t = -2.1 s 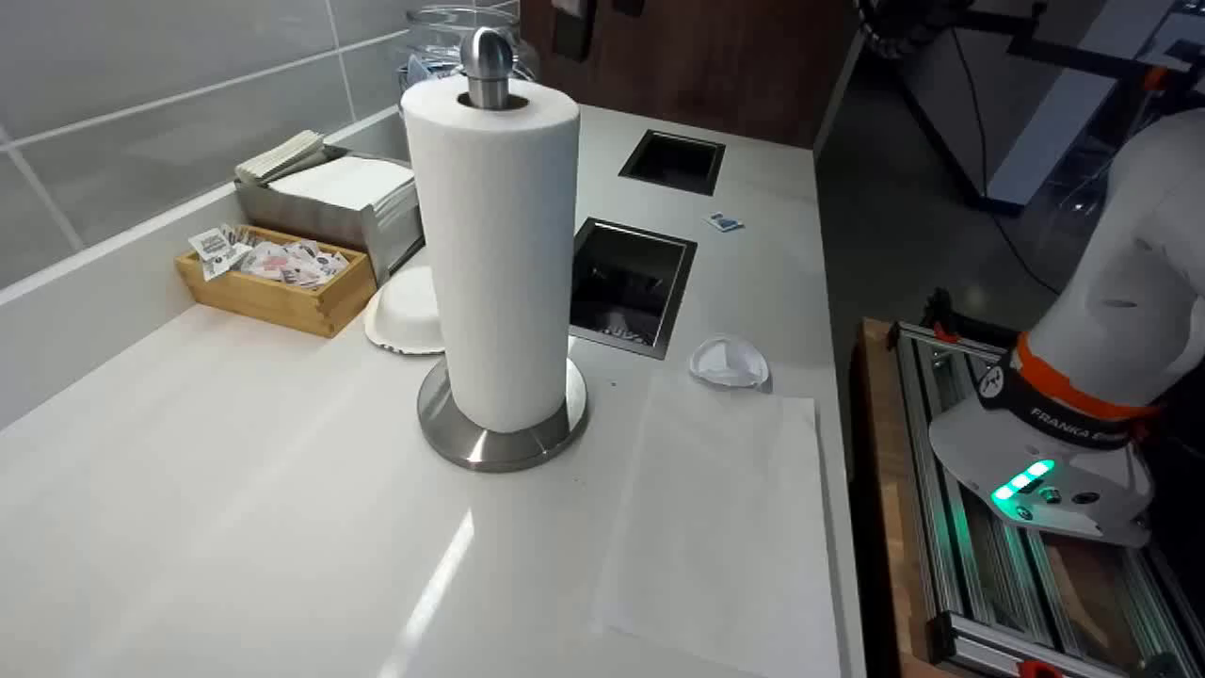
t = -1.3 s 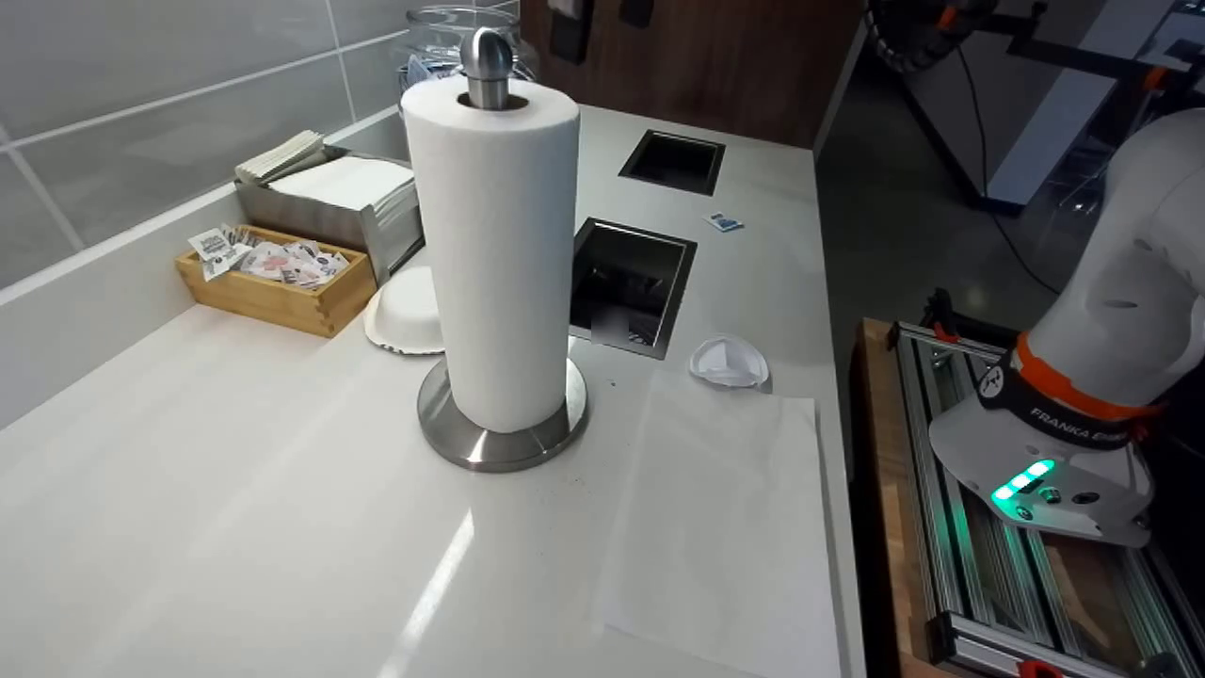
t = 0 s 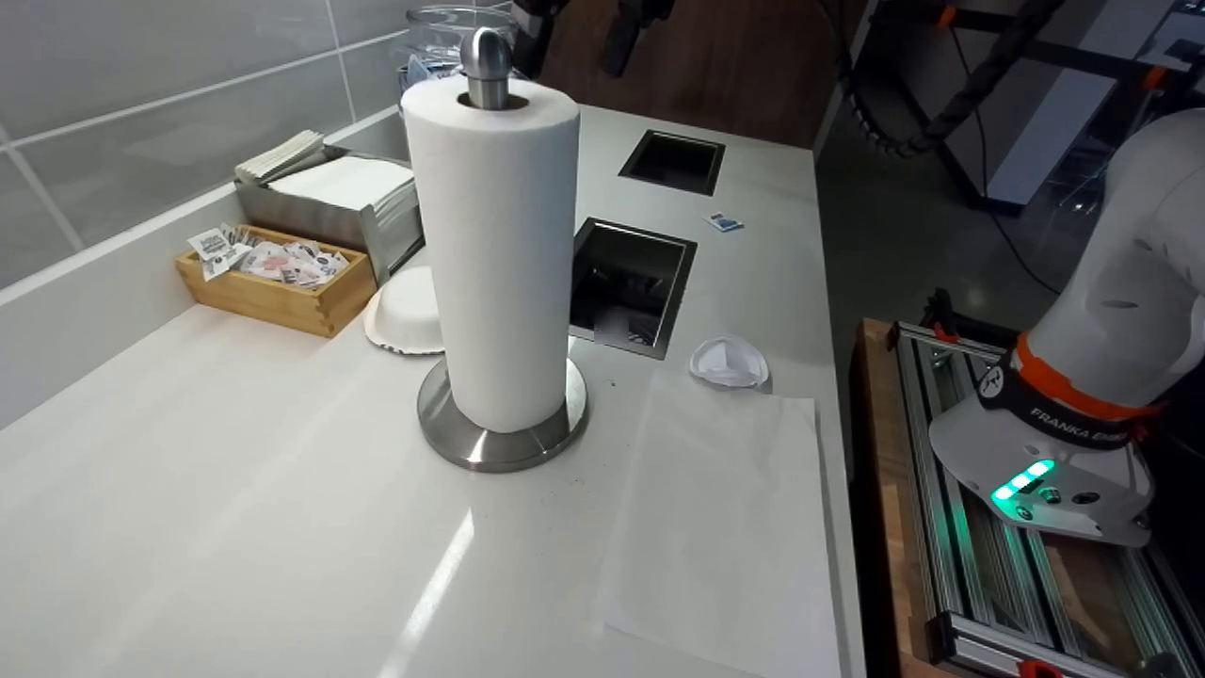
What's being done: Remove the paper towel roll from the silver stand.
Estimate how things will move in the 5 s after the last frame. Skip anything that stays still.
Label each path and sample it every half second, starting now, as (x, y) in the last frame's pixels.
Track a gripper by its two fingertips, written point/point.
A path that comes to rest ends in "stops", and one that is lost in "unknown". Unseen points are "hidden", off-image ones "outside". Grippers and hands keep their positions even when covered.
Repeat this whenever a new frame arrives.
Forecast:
white paper towel roll: (499, 256) (499, 256) (499, 256) (501, 256) (505, 256) (506, 255) (506, 253) (499, 231) (492, 188) (486, 131) (482, 68)
black robot gripper: (527, 75)/(610, 75) (525, 90)/(604, 91) (518, 90)/(597, 94) (517, 107)/(586, 109) (520, 113)/(568, 114) (522, 111)/(558, 110) (522, 108)/(556, 106) (518, 79)/(553, 77) outside outside outside

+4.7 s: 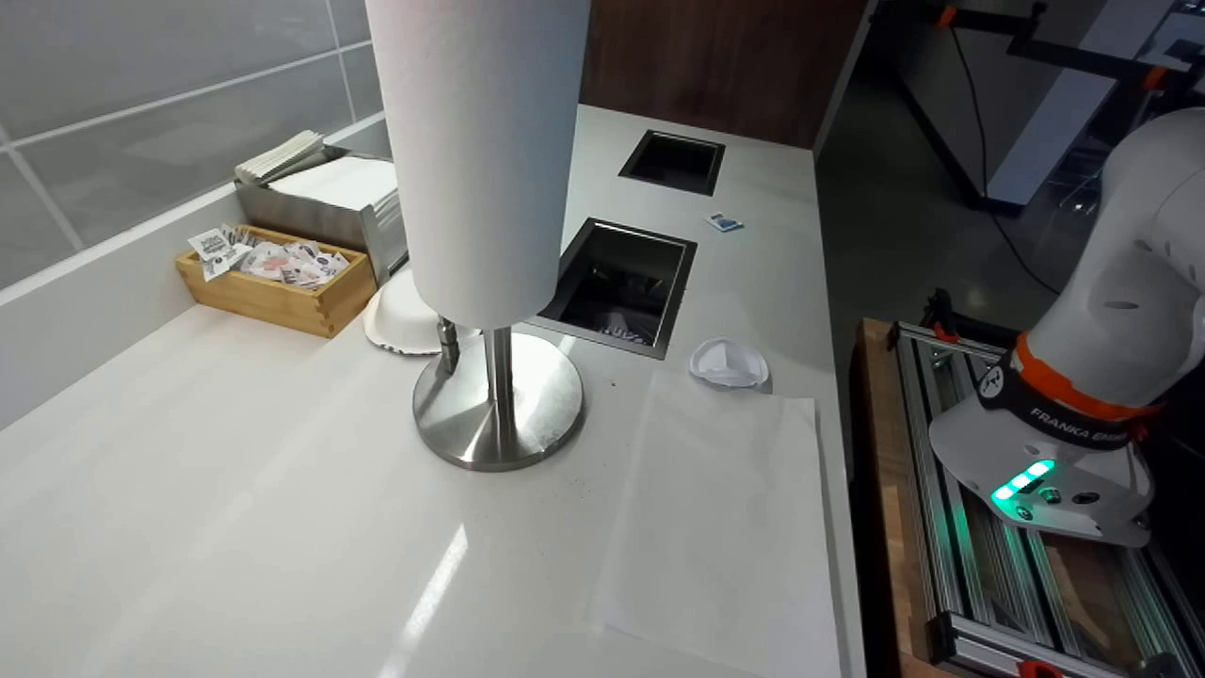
white paper towel roll: (482, 102) (482, 41) (480, 6) (470, 3) (461, 0) (457, 0) (442, 0) (484, 16) (574, 81) (620, 161) (587, 252)
black robot gripper: outside outside outside outside outside outside outside outside outside (644, 4)/(650, 0) (607, 67)/(620, 51)

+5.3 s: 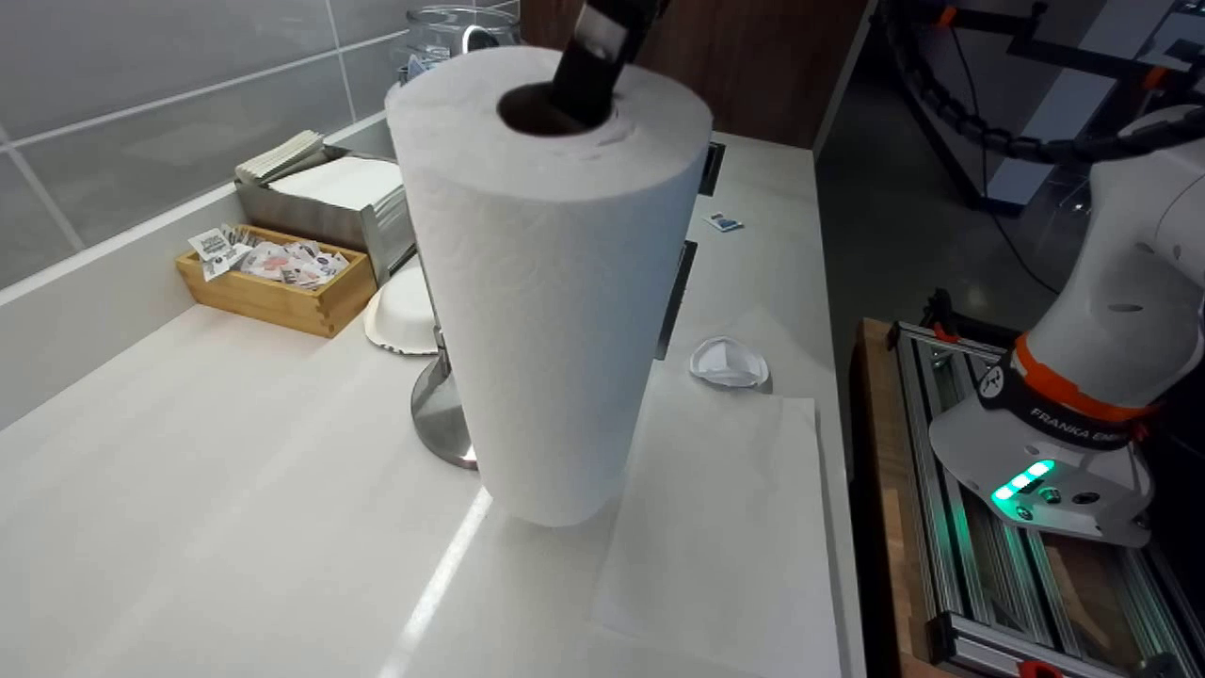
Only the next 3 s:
white paper towel roll: (552, 309) (551, 349) (550, 389) (548, 424) (542, 448) stops
black robot gripper: (570, 130)/(591, 102) (570, 177)/(590, 144) (570, 225)/(590, 186) (574, 237)/(597, 192) (598, 170)/(625, 118) (633, 100)/(651, 51) outside

